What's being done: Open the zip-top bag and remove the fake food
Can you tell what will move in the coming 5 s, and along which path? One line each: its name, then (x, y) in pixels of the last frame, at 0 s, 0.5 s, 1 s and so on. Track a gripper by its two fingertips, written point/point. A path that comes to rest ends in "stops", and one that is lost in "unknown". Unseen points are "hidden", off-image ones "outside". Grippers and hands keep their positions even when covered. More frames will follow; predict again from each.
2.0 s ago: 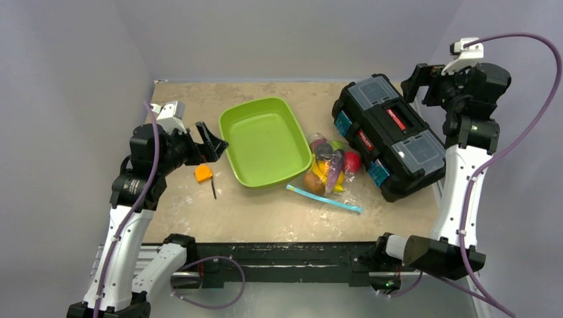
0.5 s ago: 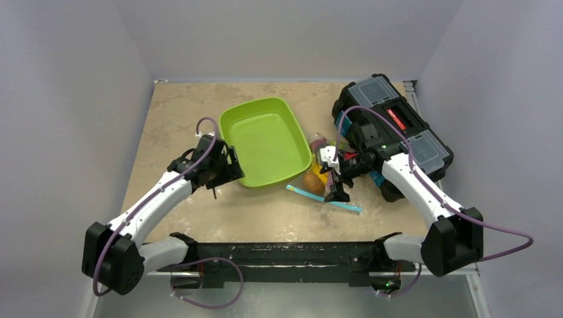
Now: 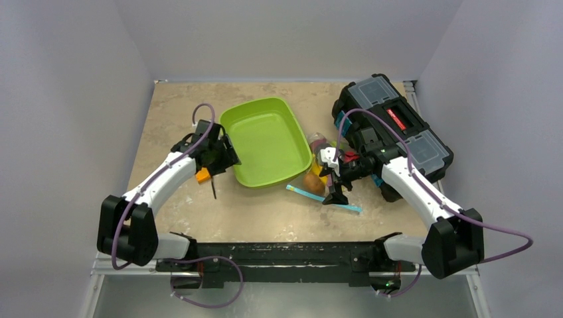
clear zip-top bag of fake food: (331, 172) (331, 172) (331, 172) (331, 172) (331, 172) (331, 172) (331, 172) (333, 174) (333, 180) (329, 198) (328, 196)
robot's left gripper: (227, 170)/(239, 163) (226, 167)/(237, 162) (224, 160)/(236, 155) (266, 181)/(277, 180) (285, 194)/(296, 192) (290, 201)/(302, 200) (284, 218)/(296, 222) (267, 203)/(278, 218) (272, 189)/(282, 210) (284, 172)/(295, 191) (283, 170)/(294, 185)
robot's right gripper: (323, 202)/(320, 178) (322, 204)/(319, 180) (322, 209)/(317, 185) (326, 203)/(328, 186) (324, 204)/(327, 186) (329, 206)/(331, 192) (332, 200)/(332, 200) (328, 189)/(328, 189) (334, 179)/(334, 179) (337, 167)/(337, 167) (335, 178)/(335, 178)

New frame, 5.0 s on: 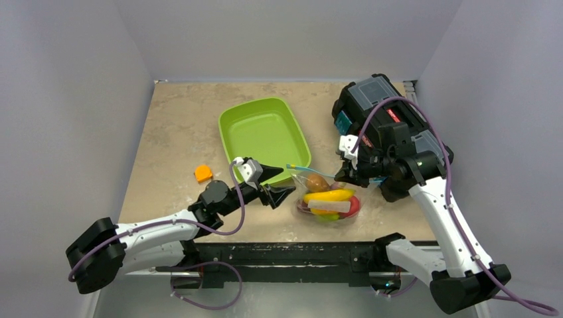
robot's left gripper: (284, 170)/(294, 186) (288, 171)/(297, 185) (292, 179)/(296, 186) (300, 182)/(300, 182) stops
robot's right gripper: (335, 178)/(335, 178) (334, 180)/(334, 180) (333, 178)/(333, 178) (328, 189)/(327, 176) (307, 187)/(301, 164) (299, 178)/(297, 169) (300, 178)/(299, 175) (301, 178)/(301, 177) (305, 179)/(305, 178) stops

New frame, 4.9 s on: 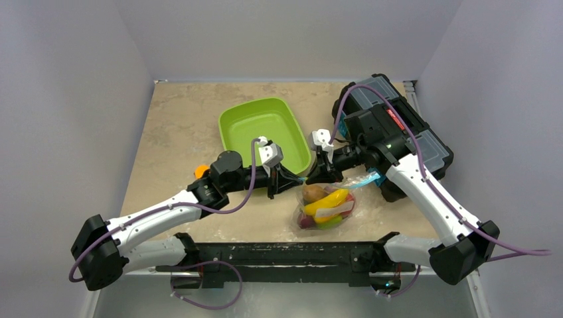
clear zip-top bag of fake food: (327, 204) (326, 204) (324, 204) (328, 203) (329, 203) (329, 203) (329, 203) (329, 203) (325, 200) (319, 196) (315, 196)
robot's left gripper: (303, 182)/(303, 182) (298, 182)/(298, 182) (295, 182)/(295, 182) (290, 179)/(290, 179) (298, 173)/(302, 189) (308, 177)/(309, 184) (309, 179)/(309, 182) (309, 179)/(309, 179) (304, 177)/(304, 177) (296, 175)/(296, 175) (289, 177)/(289, 177)
robot's right gripper: (307, 181)/(307, 181) (308, 180)/(308, 180) (312, 181)/(312, 180) (320, 179)/(320, 178) (320, 179)/(320, 179) (320, 180)/(320, 179) (320, 180)/(320, 179) (320, 180)/(320, 179) (321, 179)/(321, 178) (323, 177)/(323, 176) (326, 176)/(326, 176)

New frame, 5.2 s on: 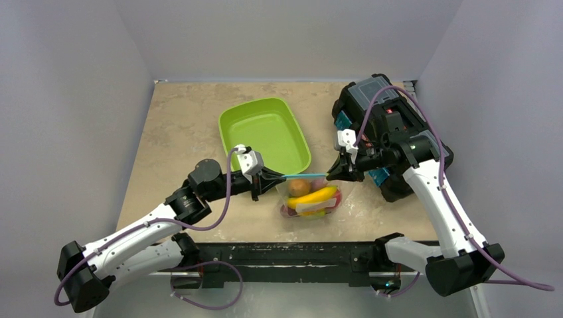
clear zip-top bag of fake food: (312, 196) (310, 197) (309, 197) (308, 197) (308, 196) (310, 196) (309, 198) (308, 200) (306, 202) (305, 205) (304, 208)
robot's left gripper: (285, 177)/(285, 177) (280, 179)/(280, 179) (278, 179)/(278, 179) (276, 178)/(276, 178) (276, 178)/(276, 178) (280, 178)/(280, 178) (280, 184)/(280, 184) (279, 186)/(279, 186) (279, 187)/(279, 187) (277, 192)/(277, 192) (279, 196)/(279, 196)
robot's right gripper: (327, 177)/(327, 176) (332, 178)/(332, 177) (339, 176)/(339, 176) (349, 174)/(349, 174) (353, 172)/(353, 172) (351, 181)/(354, 160) (351, 177)/(357, 153) (353, 182)/(361, 155) (346, 190)/(348, 162) (341, 194)/(340, 167) (335, 193)/(332, 168)

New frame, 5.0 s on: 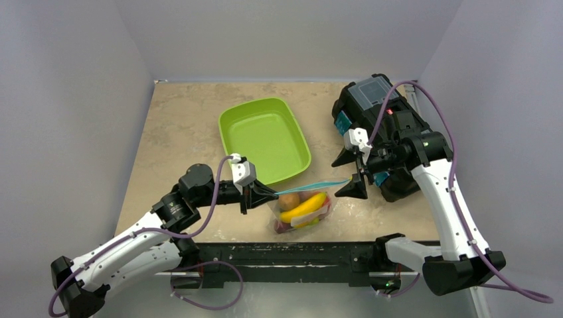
clear zip-top bag of fake food: (304, 208) (305, 208) (305, 210) (305, 210) (305, 210) (310, 205) (322, 198) (333, 191) (341, 181) (345, 173) (342, 178)
robot's left gripper: (279, 196)/(279, 196) (280, 196)/(280, 196) (284, 198)/(284, 198) (284, 197)/(284, 197) (284, 196)/(284, 196) (281, 190)/(285, 201) (274, 167)/(285, 183) (279, 165)/(291, 175) (277, 170)/(290, 176) (273, 170)/(285, 174) (291, 179)/(303, 183)
robot's right gripper: (335, 193)/(332, 168) (332, 185)/(331, 163) (325, 190)/(323, 177) (315, 192)/(314, 184) (314, 192)/(314, 188) (315, 181)/(315, 181) (325, 172)/(325, 172) (337, 165)/(337, 165) (346, 155)/(346, 155) (353, 148)/(353, 148) (339, 163)/(339, 163)

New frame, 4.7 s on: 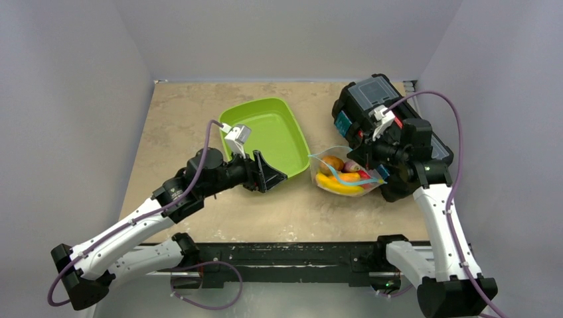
clear zip-top bag of fake food: (345, 173) (339, 182) (338, 183) (338, 183) (338, 183) (339, 184) (339, 184) (339, 185) (338, 188) (335, 192) (335, 192)
robot's left gripper: (274, 171)/(286, 176) (303, 184)/(314, 187) (321, 176)/(329, 177) (321, 177)/(329, 178) (318, 173)/(328, 175) (311, 170)/(328, 174) (313, 172)/(328, 175) (315, 177)/(325, 178) (309, 180)/(319, 179) (305, 181)/(315, 179) (311, 179)/(321, 176)
robot's right gripper: (349, 154)/(349, 154) (334, 166)/(334, 166) (330, 167)/(330, 167) (328, 168)/(328, 168) (329, 172)/(329, 172) (329, 173)/(329, 173) (328, 175)/(328, 175) (329, 176)/(329, 176) (327, 183)/(327, 183) (324, 187)/(324, 187) (324, 188)/(324, 188)

